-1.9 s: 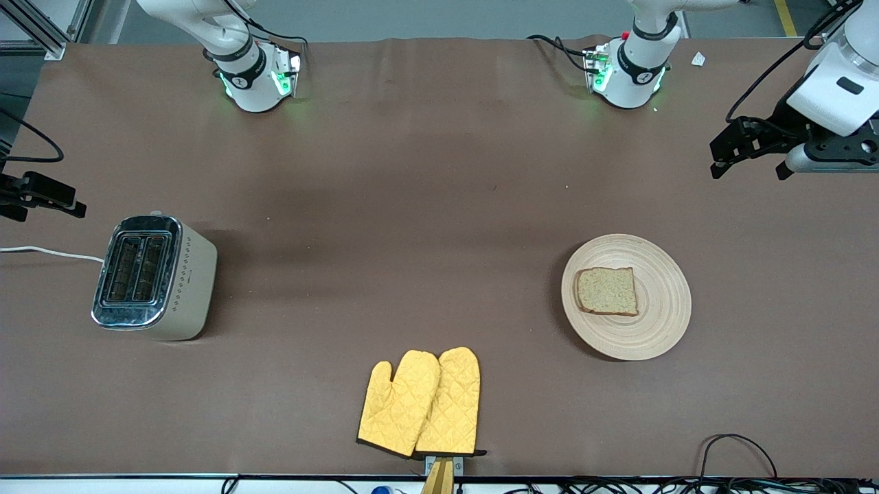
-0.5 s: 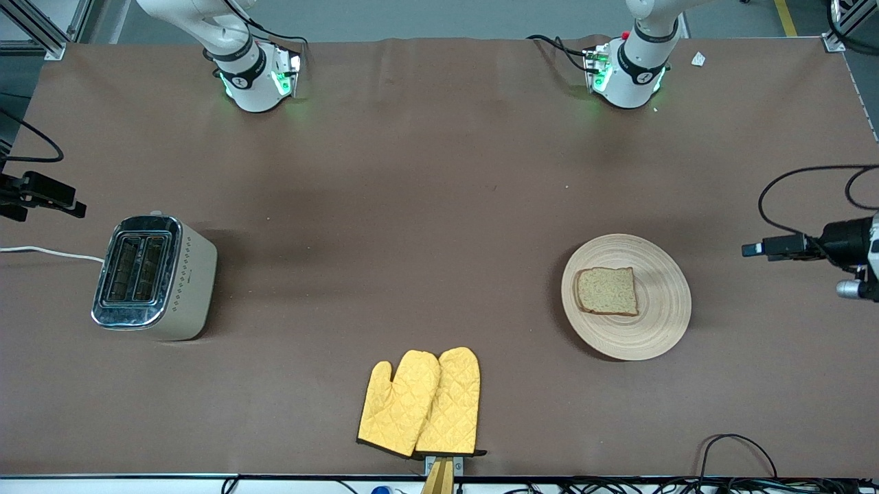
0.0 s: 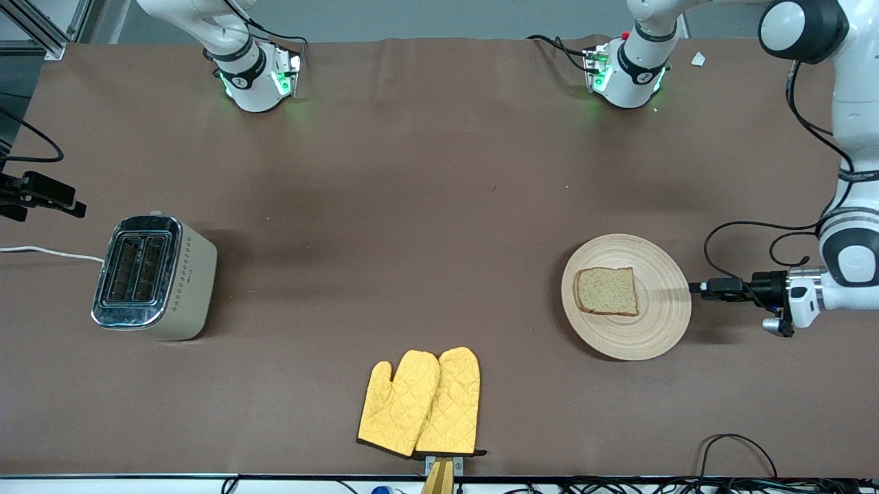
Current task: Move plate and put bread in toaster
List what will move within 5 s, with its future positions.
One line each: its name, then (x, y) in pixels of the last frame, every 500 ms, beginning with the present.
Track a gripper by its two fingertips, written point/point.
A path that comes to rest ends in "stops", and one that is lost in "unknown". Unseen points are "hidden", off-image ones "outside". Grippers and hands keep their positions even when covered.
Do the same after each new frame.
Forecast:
round wooden plate: (626, 296) (626, 296) (606, 296) (544, 295) (428, 291) (364, 271) (350, 268) stops
slice of bread: (607, 291) (606, 291) (587, 289) (525, 286) (412, 283) (350, 264) (338, 262) stops
robot's left gripper: (691, 288)/(702, 295) (671, 296)/(677, 300) (666, 301)/(666, 302) (598, 308)/(598, 309) (474, 304)/(476, 305) (397, 275)/(399, 276) (387, 277)/(398, 281) (445, 305)/(466, 311) (585, 315)/(612, 327) (709, 280)/(759, 298) (754, 220)/(818, 237)
robot's right gripper: (29, 217)/(83, 213) (28, 217)/(82, 213) (28, 217)/(82, 213) (27, 216)/(81, 213) (34, 217)/(88, 213) (138, 258)/(187, 258) (201, 272)/(243, 273) (279, 259)/(316, 262) (295, 252)/(329, 258) (300, 253)/(324, 257) (300, 252)/(321, 256)

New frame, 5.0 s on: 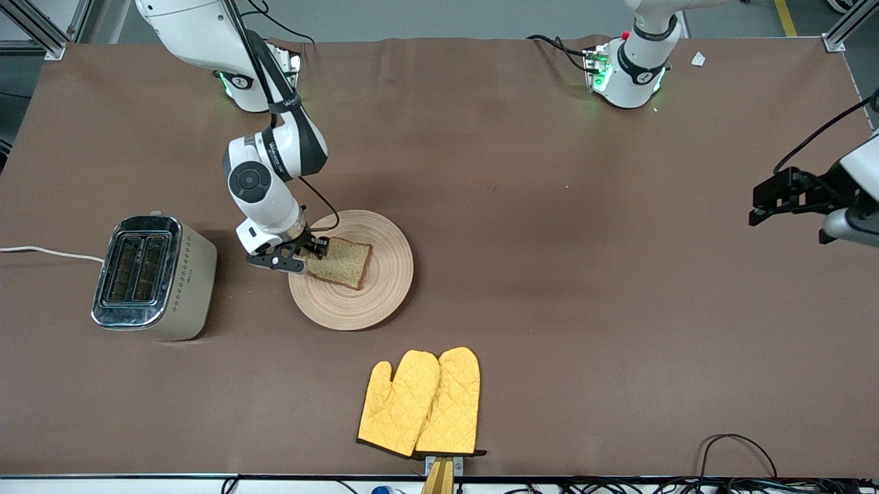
slice of bread: (338, 262) (338, 262) (337, 263) (267, 267) (197, 272) (132, 277) (134, 278) (129, 275) stops
robot's left gripper: (755, 219)/(819, 236) (748, 194)/(814, 204) (716, 169)/(777, 174) (722, 172)/(782, 176) (726, 172)/(786, 176) (726, 174)/(787, 177) (730, 175)/(790, 178) stops
robot's right gripper: (300, 252)/(321, 256) (310, 255)/(318, 257) (314, 253)/(316, 254) (246, 253)/(248, 253) (138, 258)/(141, 258) (85, 261)/(88, 262) (93, 257)/(96, 257) (123, 244)/(125, 244) (117, 245)/(119, 245) stops

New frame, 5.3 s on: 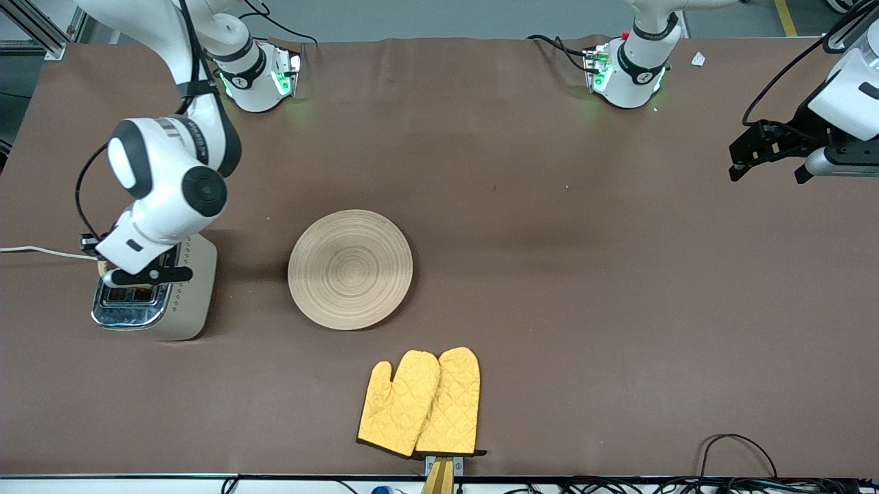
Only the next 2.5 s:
robot's right gripper: (101, 257)/(112, 256) (76, 260)/(133, 265) (54, 233)/(112, 246) (17, 208)/(67, 214) (33, 210)/(85, 213) (42, 213)/(93, 215)

